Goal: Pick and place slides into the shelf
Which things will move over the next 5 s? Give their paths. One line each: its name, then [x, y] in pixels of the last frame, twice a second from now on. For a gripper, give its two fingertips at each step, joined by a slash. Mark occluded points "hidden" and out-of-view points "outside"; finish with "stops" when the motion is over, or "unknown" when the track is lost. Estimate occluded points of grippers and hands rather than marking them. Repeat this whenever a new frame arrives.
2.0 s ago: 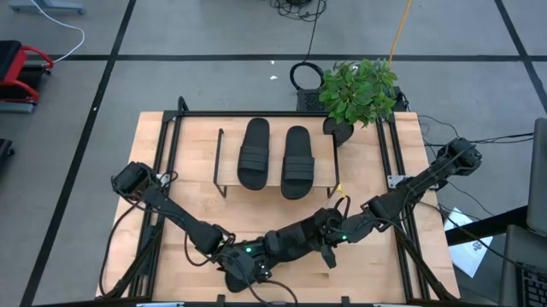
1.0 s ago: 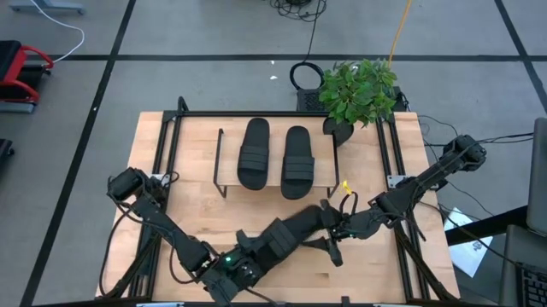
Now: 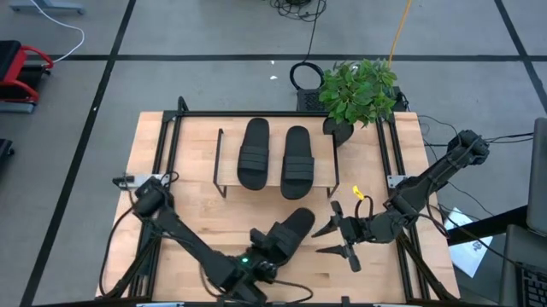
black slide sandal: [285, 239] [300, 231] [297, 217] [295, 204] [298, 197] [299, 191] stops
black slide sandal: [297, 163] [297, 163] [297, 163] [297, 163] [297, 163] [298, 158] [298, 152] [295, 150] stops
robot's left gripper: [278, 239]/[278, 239] [292, 228]/[292, 228] [286, 220]/[286, 220] [289, 203]/[289, 203] [294, 201]/[294, 201] [294, 195]/[294, 195] [296, 193]/[296, 193] [298, 198]/[298, 201] [298, 198]/[299, 206] [303, 220]/[303, 225] [303, 229]/[303, 229]
robot's right gripper: [316, 251]/[312, 238] [322, 255]/[319, 242] [323, 251]/[321, 238] [322, 251]/[321, 237] [323, 252]/[321, 238] [323, 253]/[321, 239] [327, 259]/[324, 245] stops

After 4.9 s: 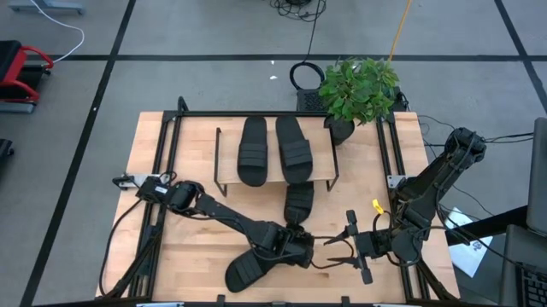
black slide sandal: [300, 190] [300, 190] [301, 187] [302, 178] stops
robot's left gripper: [304, 229]/[304, 229] [300, 229]/[300, 229] [298, 221]/[298, 221] [302, 213]/[302, 213] [305, 219]/[304, 220] [298, 226]/[298, 226] [262, 219]/[262, 219] [228, 198]/[228, 198] [208, 191]/[208, 191] [198, 160]/[198, 160] [191, 151]/[191, 151]
robot's right gripper: [327, 259]/[324, 245] [327, 259]/[324, 245] [327, 259]/[324, 245] [327, 259]/[324, 245] [330, 263]/[326, 248] [334, 262]/[332, 251] [340, 257]/[340, 256] [343, 225]/[343, 225] [348, 203]/[348, 203] [359, 170]/[359, 170] [353, 169]/[353, 169]

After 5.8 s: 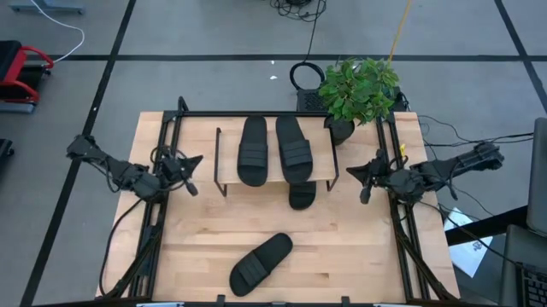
robot's left gripper: [203, 156]/[203, 156] [210, 163]/[210, 163] [216, 170]/[216, 170] [217, 172]/[217, 172] [217, 169]/[217, 169] [212, 159]/[212, 159] [208, 152]/[208, 152] [208, 151]/[209, 152] [211, 155]/[212, 155] [215, 157]/[216, 158] [216, 157]/[216, 158]
robot's right gripper: [347, 170]/[347, 170] [340, 169]/[340, 169] [335, 172]/[335, 172] [331, 175]/[331, 175] [332, 176]/[332, 176] [341, 168]/[341, 168] [352, 157]/[352, 157] [314, 213]/[314, 213] [305, 240]/[304, 232] [289, 256]/[286, 246] [270, 265]/[265, 255]

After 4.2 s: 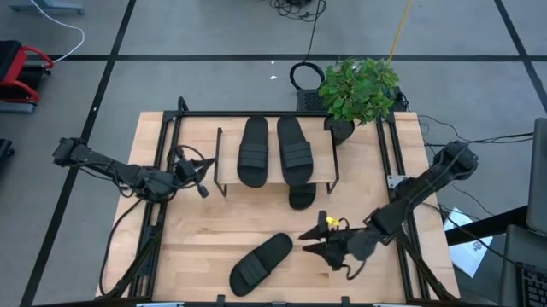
black slide sandal: [261, 264] [261, 264] [261, 264] [261, 264] [261, 264] [259, 265] [266, 262] [274, 250] [275, 246] [273, 243] [272, 241]
robot's left gripper: [215, 158]/[215, 159] [215, 157]/[216, 158] [216, 157]/[216, 158] [216, 158]/[216, 158] [216, 158]/[216, 159] [216, 158]/[216, 159] [216, 158]/[216, 159] [217, 162]/[218, 163] [220, 190]/[220, 193] [227, 213]/[224, 226] [248, 229]/[244, 244]
robot's right gripper: [303, 248]/[300, 238] [280, 261]/[275, 251] [267, 268]/[262, 259] [268, 268]/[262, 259] [262, 271]/[256, 263] [261, 271]/[259, 269] [263, 264]/[263, 264] [271, 247]/[271, 247] [274, 243]/[274, 243] [272, 238]/[272, 238] [270, 237]/[270, 237]

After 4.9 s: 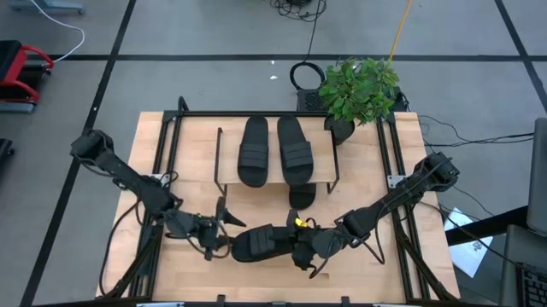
black slide sandal: [272, 241] [275, 240] [272, 239] [264, 237] [256, 233] [250, 226] [244, 219] [248, 213] [255, 204] [258, 190] [260, 187]
robot's left gripper: [246, 227]/[242, 242] [256, 233]/[251, 248] [261, 226]/[258, 238] [253, 234]/[253, 234] [238, 234]/[238, 234] [234, 242]/[234, 242] [234, 220]/[234, 220] [235, 211]/[235, 211] [246, 206]/[246, 206] [252, 195]/[252, 195] [255, 196]/[255, 196]
robot's right gripper: [270, 238]/[270, 238] [268, 237]/[268, 237] [268, 238]/[268, 238] [270, 238]/[270, 238] [290, 245]/[289, 239] [326, 236]/[326, 235] [346, 222]/[346, 222] [348, 211]/[348, 211] stops

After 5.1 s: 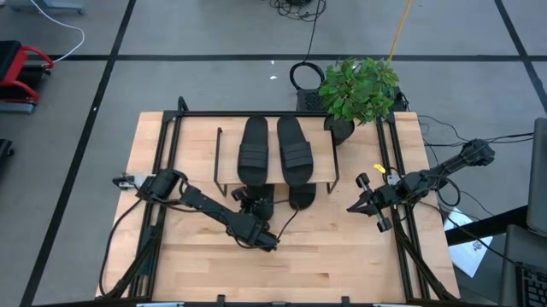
robot's left gripper: [256, 196]/[256, 196] [254, 195]/[257, 201] [259, 196]/[261, 207] [255, 232]/[255, 233] [260, 227]/[260, 227] [258, 215]/[258, 215] [254, 231]/[254, 231] [243, 213]/[243, 213] [219, 180]/[219, 180] [208, 182]/[208, 182] [207, 190]/[207, 190]
robot's right gripper: [348, 211]/[348, 211] [348, 211]/[348, 211] [348, 211]/[348, 211] [348, 211]/[348, 211] [348, 211]/[348, 211] [348, 211]/[348, 211] [347, 212]/[347, 212] [343, 200]/[343, 200] [341, 185]/[341, 185] [347, 185]/[347, 185] [349, 191]/[349, 191]

